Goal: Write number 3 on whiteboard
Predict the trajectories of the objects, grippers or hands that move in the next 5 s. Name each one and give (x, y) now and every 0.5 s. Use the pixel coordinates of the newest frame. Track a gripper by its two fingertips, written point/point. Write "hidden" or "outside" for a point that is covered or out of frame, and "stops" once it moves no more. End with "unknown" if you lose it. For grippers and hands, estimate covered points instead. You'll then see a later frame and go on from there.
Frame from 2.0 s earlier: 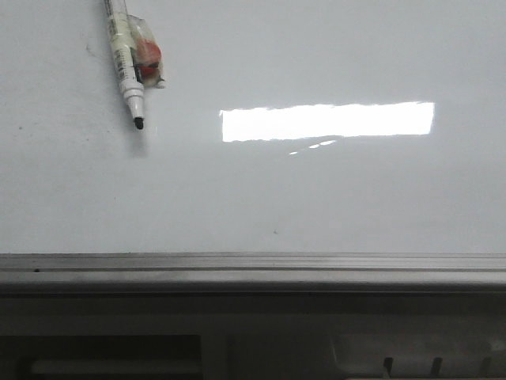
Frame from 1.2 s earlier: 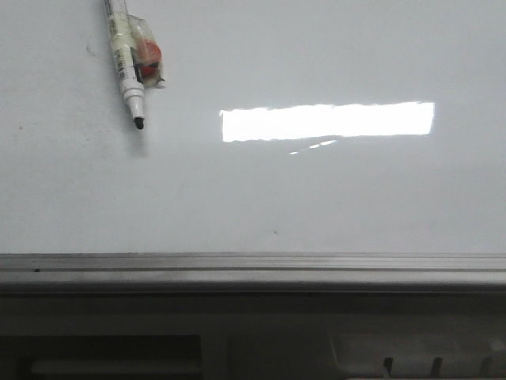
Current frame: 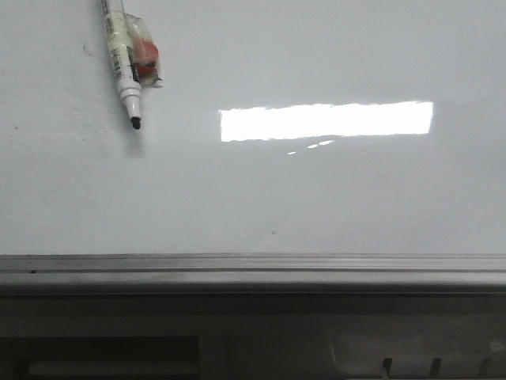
white marker with taped red magnet: (131, 54) (131, 54) (131, 54) (149, 44) (182, 25) hidden hidden hidden hidden hidden (242, 25)
left gripper: outside outside (103, 38)/(65, 63) (135, 40)/(99, 60) (193, 45)/(162, 55) outside outside outside outside outside outside

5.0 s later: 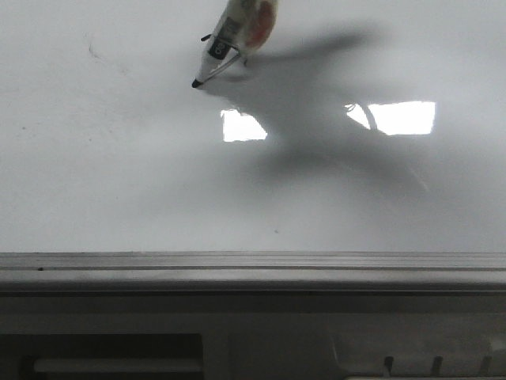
white marker with taped red magnet: (242, 25) (300, 81) (199, 6) hidden hidden hidden hidden hidden (147, 11) (156, 14) (157, 24)
left gripper: outside outside outside outside outside outside outside outside (171, 61)/(150, 70) (178, 40)/(147, 55) (190, 15)/(143, 38)

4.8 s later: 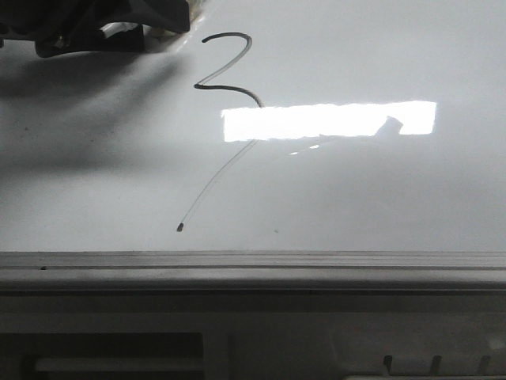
white marker with taped red magnet: (160, 21) (154, 30) (152, 27) stops
left gripper: (187, 19)/(143, 40) (193, 9)/(142, 35) outside outside outside outside outside outside outside outside outside

